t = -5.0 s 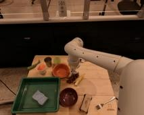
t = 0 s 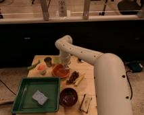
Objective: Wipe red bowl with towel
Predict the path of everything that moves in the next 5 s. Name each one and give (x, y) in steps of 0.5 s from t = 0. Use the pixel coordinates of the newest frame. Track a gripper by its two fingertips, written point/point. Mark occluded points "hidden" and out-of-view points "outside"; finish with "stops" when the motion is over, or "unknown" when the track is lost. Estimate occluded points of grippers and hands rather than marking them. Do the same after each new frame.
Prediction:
small light grey towel: (66, 67) (66, 67) (64, 67) (59, 69) (57, 73) (63, 74) (66, 70) (61, 69) (58, 73) (62, 74) (67, 71)
robot's right gripper: (65, 67)/(65, 67) (66, 67)/(65, 67) (64, 67)/(64, 67) (57, 69)/(57, 68) (54, 75)/(53, 75) (62, 75)/(61, 75) (66, 69)/(65, 69) (60, 68)/(59, 68) (55, 74)/(54, 74) (64, 76)/(63, 76) (67, 72)/(67, 72)

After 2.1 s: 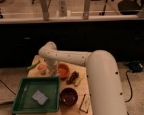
small light grey towel: (56, 74) (65, 74) (66, 69) (59, 69) (59, 74) (63, 73) (66, 70) (60, 68) (58, 74) (64, 75) (65, 70)
robot's right gripper: (55, 75)/(54, 75) (64, 74)/(64, 74) (65, 69)/(64, 68) (57, 69)/(56, 69) (56, 75)/(55, 75) (66, 75)/(65, 76) (67, 71)/(66, 71) (59, 69)/(58, 69) (56, 75)/(55, 75) (65, 75)/(64, 75) (65, 71)/(64, 71)

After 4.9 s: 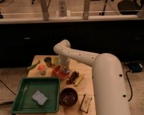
small light grey towel: (66, 71) (60, 68) (59, 72) (60, 73) stops
robot's right gripper: (66, 72)/(65, 72) (59, 69)/(59, 69) (57, 73)/(57, 73) (59, 74)/(58, 74) stops

